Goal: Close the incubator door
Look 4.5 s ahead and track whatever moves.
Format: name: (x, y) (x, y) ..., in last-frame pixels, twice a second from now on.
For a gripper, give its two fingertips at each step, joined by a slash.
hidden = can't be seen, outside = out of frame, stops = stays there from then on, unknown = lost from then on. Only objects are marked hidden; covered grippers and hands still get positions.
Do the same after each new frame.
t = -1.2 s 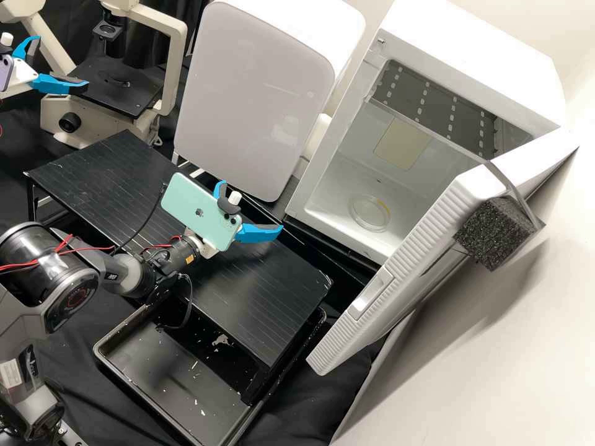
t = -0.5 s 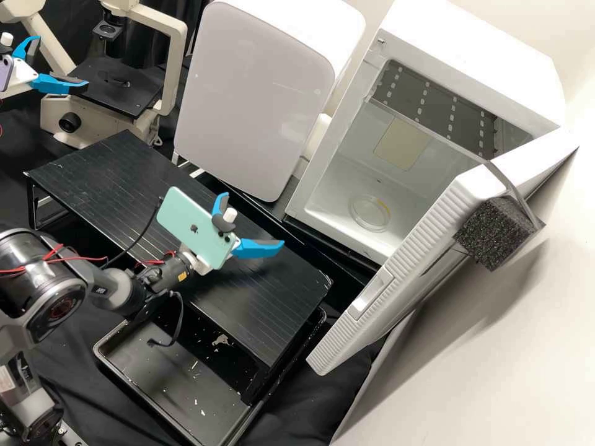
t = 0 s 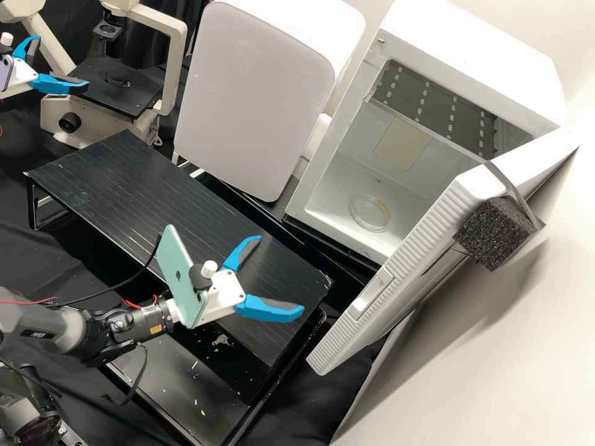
white incubator door: (443, 247) (443, 247) (443, 247) (441, 245) (432, 235) (424, 224) (422, 222) (422, 222) (424, 224) (414, 203)
robot's right gripper: (297, 314)/(254, 237) (304, 379)/(285, 282) (327, 385)/(308, 292) (329, 369)/(303, 279) (311, 342)/(277, 251) (267, 246)/(194, 180) (248, 228)/(166, 169) (312, 323)/(269, 238) (326, 333)/(287, 251) (309, 289)/(257, 215)

